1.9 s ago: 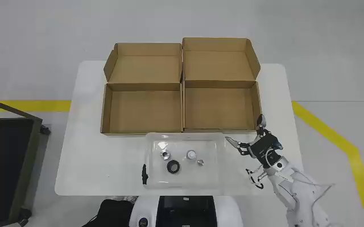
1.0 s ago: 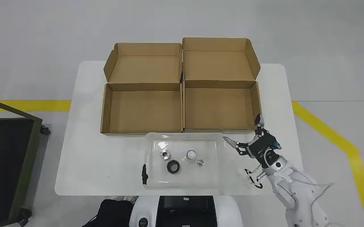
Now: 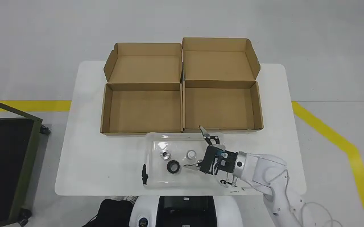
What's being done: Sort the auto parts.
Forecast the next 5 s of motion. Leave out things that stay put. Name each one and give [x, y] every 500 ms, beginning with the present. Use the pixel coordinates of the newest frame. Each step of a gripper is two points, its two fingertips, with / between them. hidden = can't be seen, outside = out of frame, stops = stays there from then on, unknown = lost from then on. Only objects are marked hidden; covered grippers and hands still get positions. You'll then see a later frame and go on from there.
white plastic bottle: [191, 155] [191, 155] [191, 155] [191, 154] [187, 150] [176, 136] [186, 127] [190, 125] [195, 115] [199, 106] [199, 107]
robot's right gripper: [184, 168]/[197, 128] [184, 177]/[193, 138] [185, 168]/[191, 142] [186, 159]/[189, 148] [183, 155]/[185, 143] [170, 143]/[175, 128] [181, 135]/[188, 117] [181, 134]/[187, 117] [185, 120]/[190, 107] [195, 108]/[200, 98] [193, 108]/[198, 99]

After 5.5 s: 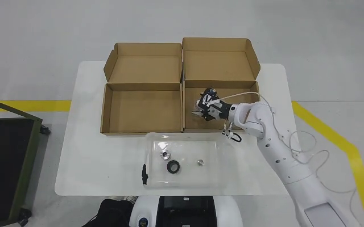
small vial with silver cap: [200, 163] [200, 163] hidden hidden hidden hidden hidden [174, 134] [185, 115] [193, 104] [190, 114]
robot's right gripper: [192, 114]/[202, 95] [197, 137]/[210, 100] [196, 174]/[201, 134] [199, 177]/[203, 140] [199, 172]/[201, 150] [197, 163]/[197, 160] [188, 156]/[188, 153] [172, 136]/[173, 132] [175, 114]/[177, 109] [196, 104]/[199, 98] [185, 112]/[187, 108]

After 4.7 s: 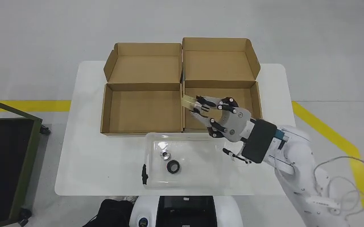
small vial with silver cap: [195, 105] [188, 120] [211, 120] hidden hidden [212, 112] stops
robot's right gripper: [193, 107]/[195, 101] [185, 121]/[186, 117] [207, 120]/[209, 117] [213, 109]/[215, 106] [210, 112]/[211, 109] [207, 116]/[212, 105] [207, 125]/[222, 92] [190, 157]/[199, 117] [182, 179]/[183, 138] [178, 181]/[178, 143] [173, 183]/[173, 145]

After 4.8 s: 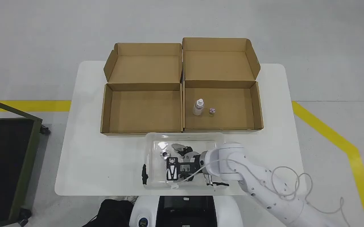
black cylindrical bushing: hidden hidden hidden [175, 157] [177, 146] [179, 127] [182, 112] [179, 109] [164, 112] [162, 110] [163, 113]
robot's right gripper: [175, 183]/[175, 145] [171, 180]/[171, 148] [169, 170]/[169, 154] [173, 165]/[174, 148] [173, 156]/[175, 136] [171, 138]/[175, 115] [177, 122]/[184, 97] [175, 120]/[183, 94] [158, 123]/[161, 101] [157, 119]/[160, 103] [158, 121]/[161, 106]

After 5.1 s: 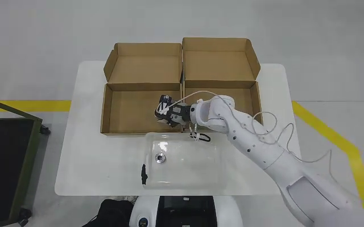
silver metal fitting: [160, 158] [160, 158] [160, 158] hidden hidden hidden hidden hidden hidden [154, 142] [151, 135]
robot's right gripper: [158, 121]/[162, 107] [159, 123]/[163, 108] [158, 126]/[165, 96] [155, 143]/[160, 106] [157, 177]/[158, 135] [161, 176]/[161, 138] [159, 173]/[159, 143] [156, 165]/[156, 154] [153, 162]/[153, 150] [151, 147]/[153, 133] [157, 136]/[161, 121]

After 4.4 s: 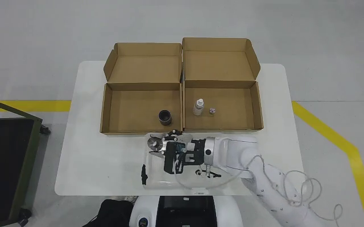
silver metal fitting: [155, 144] [152, 137] [149, 130] [146, 123] hidden hidden hidden hidden hidden [146, 119] [146, 119]
robot's right gripper: [150, 150]/[152, 137] [156, 137]/[160, 122] [160, 133]/[164, 117] [141, 130]/[143, 116] [132, 123]/[133, 111] [136, 121]/[137, 110] [140, 120]/[141, 110] [141, 124]/[142, 111] [133, 124]/[137, 95] [145, 133]/[157, 90] [198, 130]/[223, 96]

